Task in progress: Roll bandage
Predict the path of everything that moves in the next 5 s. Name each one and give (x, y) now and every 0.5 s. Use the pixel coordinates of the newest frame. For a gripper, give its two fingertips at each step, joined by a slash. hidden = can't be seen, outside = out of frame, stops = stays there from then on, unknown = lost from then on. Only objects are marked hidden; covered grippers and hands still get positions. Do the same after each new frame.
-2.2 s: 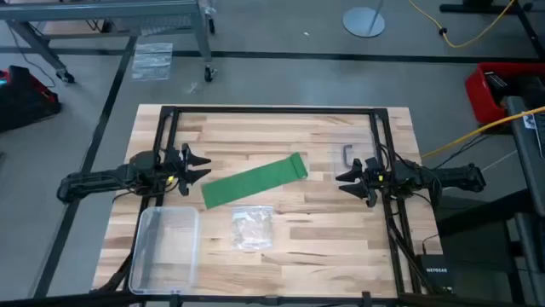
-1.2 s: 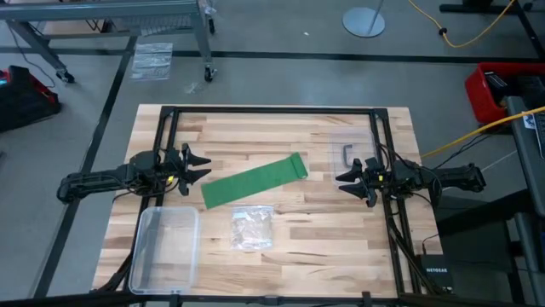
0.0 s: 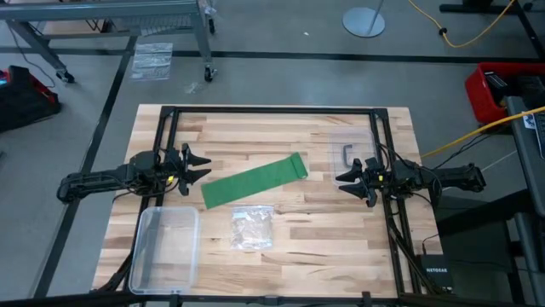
robot's left gripper: (211, 162)/(212, 171) (211, 162)/(212, 171) (211, 162)/(212, 171) (211, 162)/(212, 171) (211, 162)/(212, 171) (211, 162)/(212, 171) (211, 162)/(212, 171) (211, 162)/(212, 171) (211, 162)/(212, 171) (208, 152)/(210, 159) (206, 150)/(206, 159)
robot's right gripper: (338, 188)/(335, 180) (338, 188)/(335, 180) (338, 188)/(335, 180) (338, 188)/(335, 180) (338, 188)/(335, 179) (338, 182)/(336, 174) (338, 182)/(336, 174) (337, 170)/(337, 163) (327, 169)/(328, 160) (309, 167)/(314, 157) (308, 152)/(314, 145)

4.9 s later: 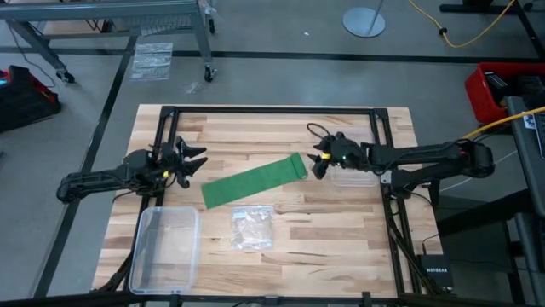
robot's left gripper: (206, 150)/(207, 159) (214, 154)/(214, 155) (232, 157)/(232, 157) (240, 161)/(240, 161) (241, 160)/(241, 160) (241, 160)/(241, 160) (241, 160)/(241, 160) (241, 160)/(241, 160) (241, 160)/(241, 160) (241, 160)/(241, 160) (240, 167)/(240, 167)
robot's right gripper: (308, 154)/(314, 147) (311, 145)/(317, 139) (312, 147)/(315, 144) (312, 153)/(313, 153) (313, 156)/(313, 156) (314, 159)/(314, 159) (312, 164)/(312, 164) (309, 164)/(309, 164) (300, 172)/(300, 172) (292, 169)/(292, 169) (291, 156)/(291, 156)

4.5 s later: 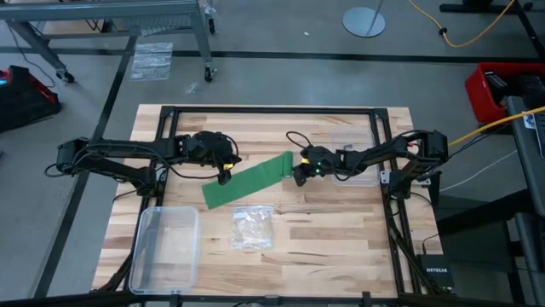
green bandage: (250, 181) (250, 181) (249, 181) (249, 180) (249, 180) (248, 180) (247, 179) (244, 180) (242, 181) stops
robot's left gripper: (241, 160)/(241, 160) (240, 167)/(240, 167) (255, 174)/(255, 174) (262, 179)/(262, 179) (254, 179)/(254, 179) (251, 177)/(252, 177) stops
robot's right gripper: (292, 169)/(292, 169) (291, 156)/(291, 156) (294, 154)/(294, 154) (304, 159)/(304, 159) (305, 162)/(305, 162) (303, 170)/(303, 170) (296, 167)/(296, 167) (279, 165)/(279, 165) (291, 159)/(291, 159) (280, 167)/(280, 167) (273, 170)/(273, 170)

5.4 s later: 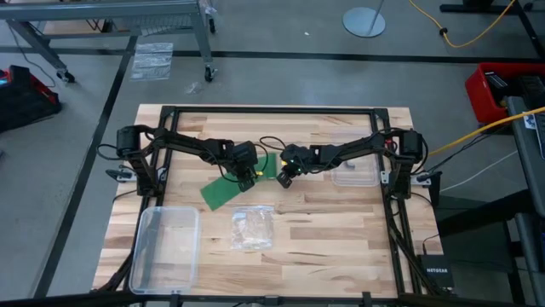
robot's left gripper: (246, 177)/(246, 177) (246, 177)/(246, 177) (246, 177)/(246, 177) (246, 177)/(246, 177) (246, 177)/(246, 177) (244, 175)/(244, 175) (241, 169)/(241, 169) (249, 166)/(250, 169) (251, 162)/(256, 168) (249, 165)/(256, 169) (254, 168)/(260, 171)
robot's right gripper: (282, 169)/(282, 169) (276, 168)/(276, 168) (267, 168)/(267, 168) (283, 161)/(283, 161) (280, 166)/(280, 166) (265, 168)/(265, 168) (270, 161)/(270, 161) (273, 165)/(274, 164) stops

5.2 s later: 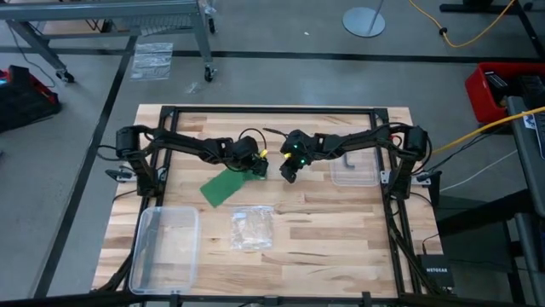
green bandage: (233, 181) (247, 175) (260, 169) (261, 169) (261, 169) (260, 169) (257, 169) (248, 169) (241, 169) stops
robot's left gripper: (258, 167)/(265, 169) (277, 169)/(282, 170) (293, 162)/(298, 165) (282, 156)/(285, 160) (245, 171)/(245, 172) (232, 174)/(232, 174) (232, 174)/(232, 174) (223, 175)/(224, 175) (210, 165)/(210, 166) (236, 165)/(236, 165) (253, 164)/(253, 164)
robot's right gripper: (281, 170)/(282, 168) (299, 169)/(300, 166) (315, 158)/(317, 156) (316, 163)/(318, 161) (308, 161)/(309, 160) (304, 162)/(304, 162) (292, 169)/(292, 169) (278, 161)/(278, 161) (286, 163)/(286, 163) (283, 162)/(283, 162) (281, 165)/(281, 165)

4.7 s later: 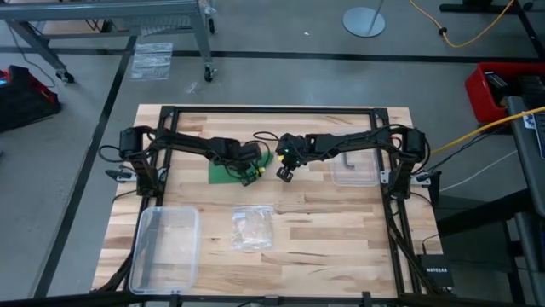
robot's left gripper: (247, 163)/(247, 163) (254, 167)/(254, 167) (263, 170)/(263, 170) (263, 170)/(263, 170) (248, 171)/(248, 171) (243, 173)/(243, 173) (240, 177)/(240, 177) (233, 174)/(233, 174) (228, 171)/(228, 171) stops
robot's right gripper: (282, 162)/(282, 162) (280, 166)/(280, 166) (276, 166)/(276, 166) (288, 174)/(288, 174) (284, 179)/(284, 179) (273, 172)/(273, 172) (265, 173)/(265, 173) (267, 179)/(267, 179) (269, 181)/(269, 181) (271, 182)/(271, 182) (274, 184)/(274, 184)

